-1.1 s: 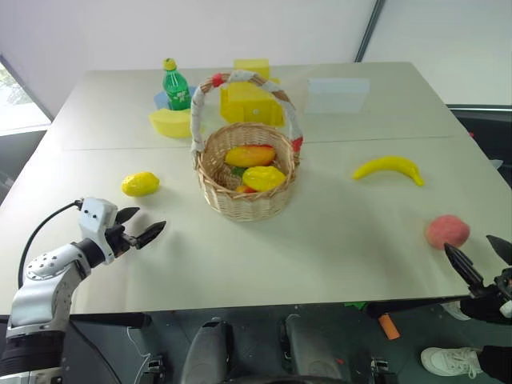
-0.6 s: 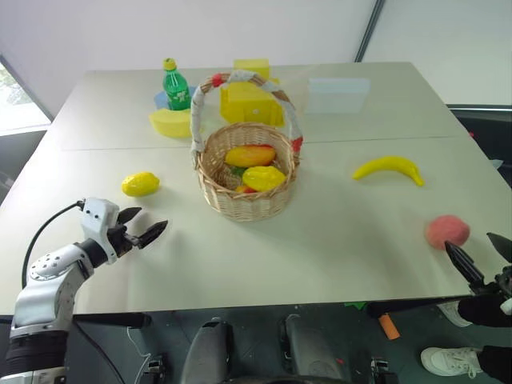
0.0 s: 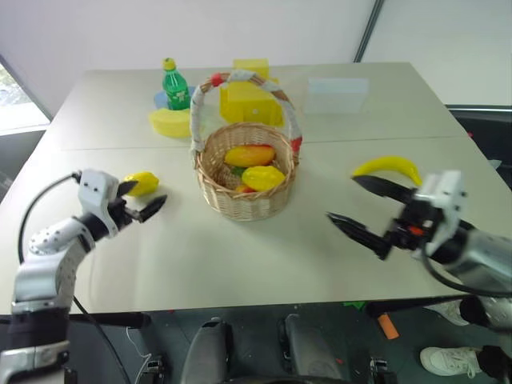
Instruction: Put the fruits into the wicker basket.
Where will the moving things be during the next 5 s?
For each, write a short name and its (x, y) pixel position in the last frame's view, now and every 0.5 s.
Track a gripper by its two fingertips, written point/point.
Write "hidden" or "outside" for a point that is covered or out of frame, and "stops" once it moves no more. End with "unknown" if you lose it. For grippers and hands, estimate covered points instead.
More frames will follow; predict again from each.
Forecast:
yellow lemon: (140, 184) (140, 182) (136, 180) (154, 171) (246, 152) (258, 180) (253, 181) stops
pink peach: hidden hidden hidden (447, 232) hidden hidden (447, 232) (437, 222) (345, 160) (311, 157) (278, 153)
left gripper: (138, 181)/(167, 195) (128, 174)/(149, 190) (126, 171)/(144, 188) (148, 162)/(165, 180) (240, 136)/(259, 162) (271, 147)/(288, 182) (303, 186)/(312, 228) (291, 184)/(303, 223) (228, 169)/(246, 199) (223, 169)/(243, 199) (219, 170)/(240, 198)
right gripper: (351, 178)/(326, 213) (283, 181)/(269, 228) (280, 176)/(264, 224) (283, 171)/(265, 218) (319, 168)/(299, 209) (414, 195)/(381, 218) (472, 224)/(431, 230) (451, 214)/(416, 216) (358, 142)/(326, 165) (352, 142)/(323, 170) (347, 143)/(320, 175)

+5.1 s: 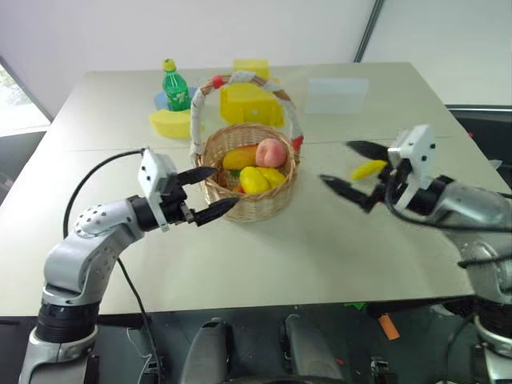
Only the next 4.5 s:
yellow lemon: (254, 181) (254, 181) (254, 181) (252, 181) (252, 181) (256, 181) (255, 181) (252, 182) (264, 173) (368, 149)
pink peach: (271, 153) (271, 153) (271, 153) (269, 153) (266, 154) hidden (272, 153) (270, 153) (280, 147) (389, 137)
yellow banana: (390, 166) (388, 166) (387, 166) (378, 167) (309, 163) (231, 153) (235, 162) (237, 166) (251, 157) (353, 128)
wicker basket: (246, 160) (246, 160) (246, 160) (245, 160) (245, 160) (249, 160) (249, 160) (246, 160) (258, 152) (370, 127)
orange-red mango: (246, 157) (246, 157) (246, 157) (245, 157) (245, 157) (248, 156) (248, 156) (246, 156) (256, 151) (363, 128)
yellow starfruit: (265, 178) (265, 178) (265, 178) (263, 178) (263, 178) (266, 178) (266, 178) (264, 178) (275, 171) (377, 149)
left gripper: (218, 170)/(239, 198) (230, 172)/(251, 203) (240, 171)/(260, 205) (231, 171)/(251, 204) (205, 169)/(225, 199) (197, 168)/(219, 197) (200, 169)/(224, 198) (213, 167)/(236, 196) (226, 170)/(248, 200) (240, 168)/(262, 200)
right gripper: (346, 143)/(319, 176) (381, 152)/(359, 174) (382, 159)/(370, 176) (371, 161)/(364, 175) (297, 151)/(294, 164) (231, 133)/(224, 156) (265, 127)/(248, 166) (306, 132)/(281, 155) (316, 130)/(304, 137) (424, 122)/(416, 128)

